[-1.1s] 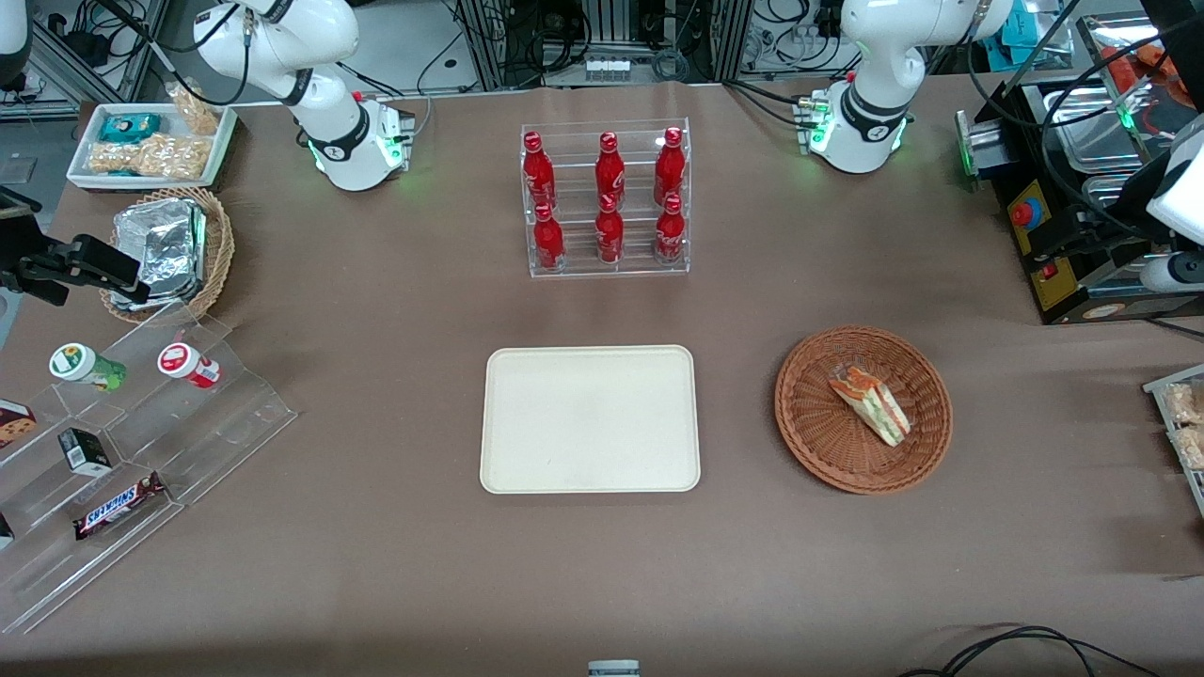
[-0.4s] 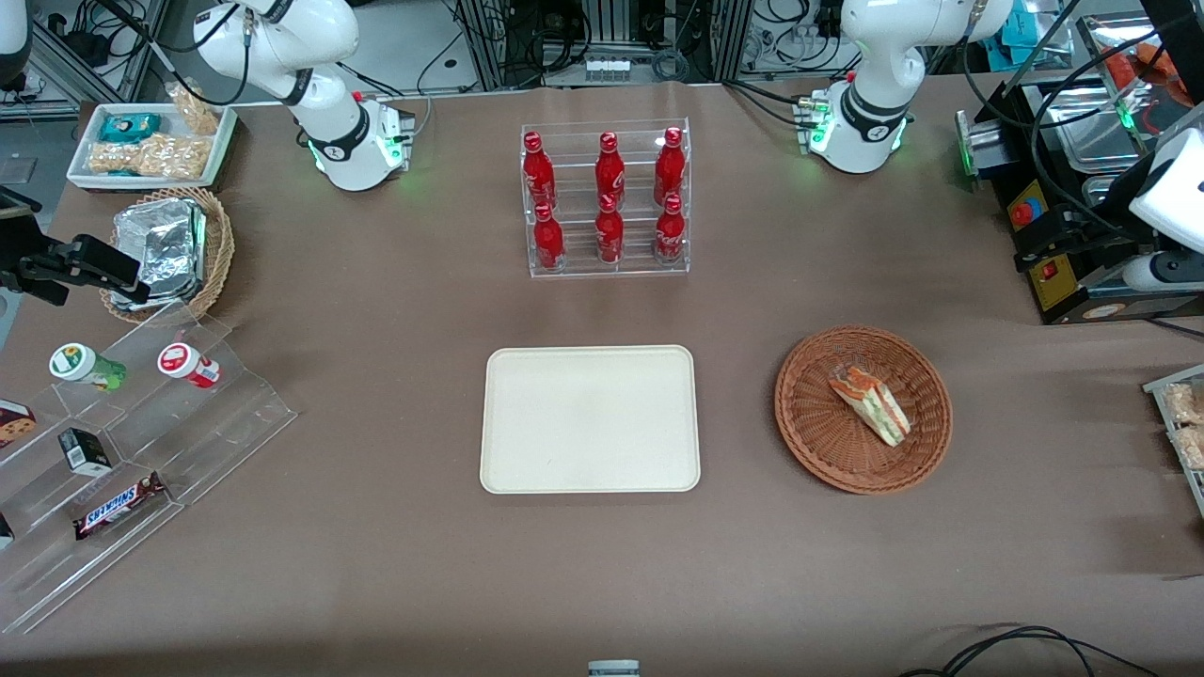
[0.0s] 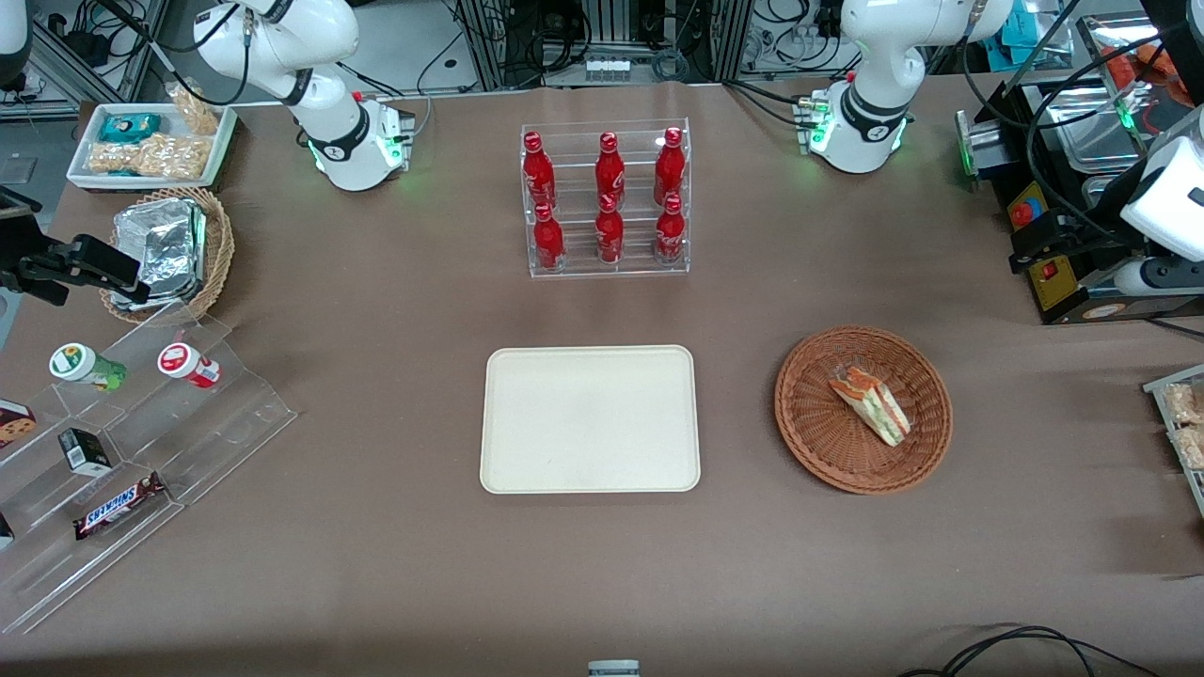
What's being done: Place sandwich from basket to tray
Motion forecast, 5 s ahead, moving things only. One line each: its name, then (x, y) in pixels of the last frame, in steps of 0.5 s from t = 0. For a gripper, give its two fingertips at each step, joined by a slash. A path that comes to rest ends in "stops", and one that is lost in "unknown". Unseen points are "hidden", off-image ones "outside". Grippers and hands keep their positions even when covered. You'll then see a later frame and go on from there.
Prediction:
triangular sandwich: (871, 404) (871, 404) (871, 404) (871, 404) (871, 404) (873, 397) (782, 410) (684, 424) (615, 431) (585, 426) (581, 425)
gripper: (1016, 266)/(1094, 262) (968, 299)/(1040, 296) (911, 363)/(970, 354) (877, 394)/(915, 360) (866, 416)/(890, 376) (875, 397)/(881, 387) (839, 399)/(846, 394) (708, 430)/(715, 428) (599, 405)/(606, 404) (582, 409)/(589, 408) (577, 411)/(594, 408)

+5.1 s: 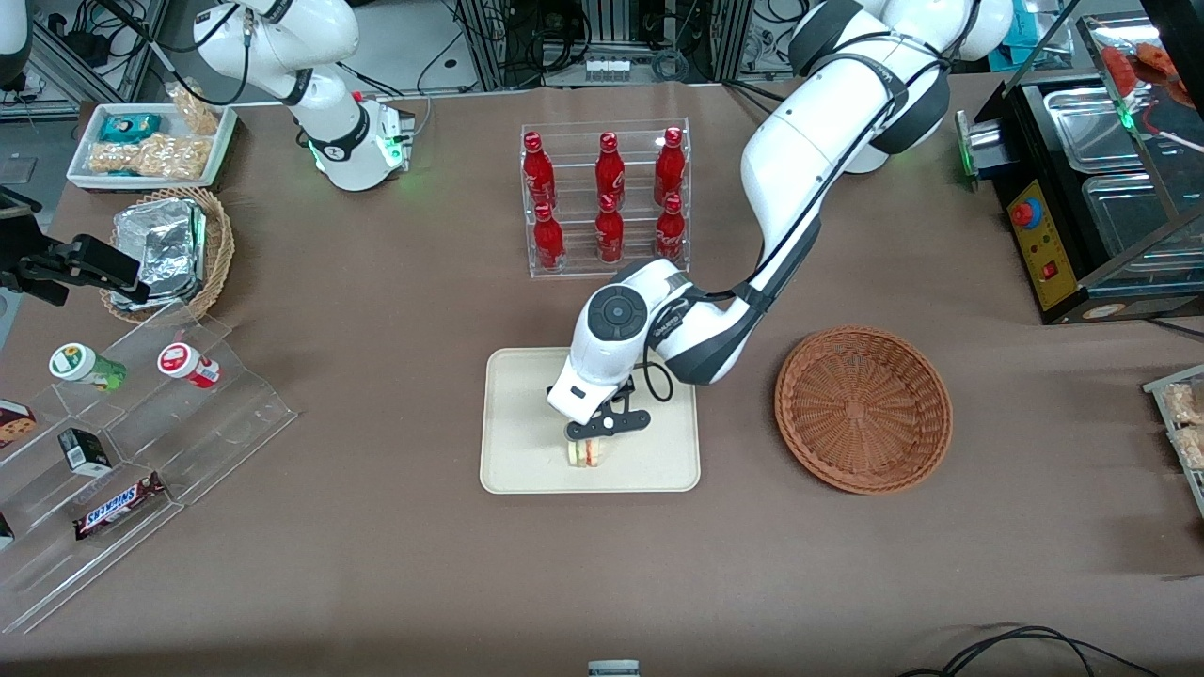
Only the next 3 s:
gripper: (574, 411)/(596, 407) (568, 403)/(622, 388) (693, 384)/(751, 355) (828, 367)/(889, 340) (919, 306)/(988, 289) (965, 280)/(1040, 275) (1010, 272)/(1088, 273)

